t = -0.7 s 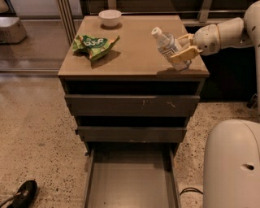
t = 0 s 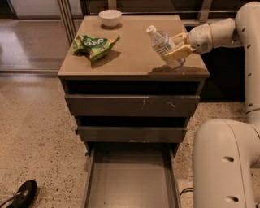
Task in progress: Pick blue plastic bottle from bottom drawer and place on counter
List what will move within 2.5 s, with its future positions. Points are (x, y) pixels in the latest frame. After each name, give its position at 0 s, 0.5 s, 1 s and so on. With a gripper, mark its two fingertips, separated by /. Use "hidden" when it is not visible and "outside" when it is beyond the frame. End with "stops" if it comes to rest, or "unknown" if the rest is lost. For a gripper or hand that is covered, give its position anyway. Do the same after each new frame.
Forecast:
clear plastic water bottle: (167, 48) (165, 46) (165, 44) (163, 44) stops
robot gripper: (165, 57)/(168, 41) (163, 55)/(166, 39) (161, 52)/(165, 38) (159, 52)/(163, 38) stops

